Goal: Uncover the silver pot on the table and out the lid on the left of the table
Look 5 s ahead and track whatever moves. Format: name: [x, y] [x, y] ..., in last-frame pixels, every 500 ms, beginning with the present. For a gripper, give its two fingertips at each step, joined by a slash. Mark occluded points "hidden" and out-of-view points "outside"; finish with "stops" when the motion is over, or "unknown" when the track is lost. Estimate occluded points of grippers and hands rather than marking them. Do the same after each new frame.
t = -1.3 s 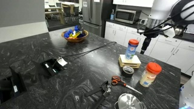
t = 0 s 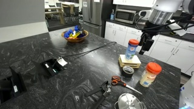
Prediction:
gripper: [139, 45]/[140, 53] [127, 57]/[132, 68] [126, 57]/[131, 67] [121, 68]/[131, 81] [121, 76]/[135, 89] [121, 80]/[136, 92] [118, 89]/[133, 102] [121, 94]/[137, 107] [122, 95]/[138, 108] [124, 100]/outside [126, 103]/outside

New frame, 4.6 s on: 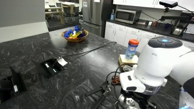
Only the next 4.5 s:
silver pot lid: [130, 104] [130, 104] [129, 105] [127, 100] [122, 83] [114, 70] [106, 63] [103, 64] [105, 68] [105, 68]
gripper: [125, 100]/outside [126, 104]/outside [128, 106]/[129, 107] [128, 101]/[128, 102] [123, 81]/[123, 82] [115, 65]/[115, 66] [105, 61]/[105, 61] [103, 64]/[104, 64] [105, 67]/[105, 67] [104, 64]/[105, 68]

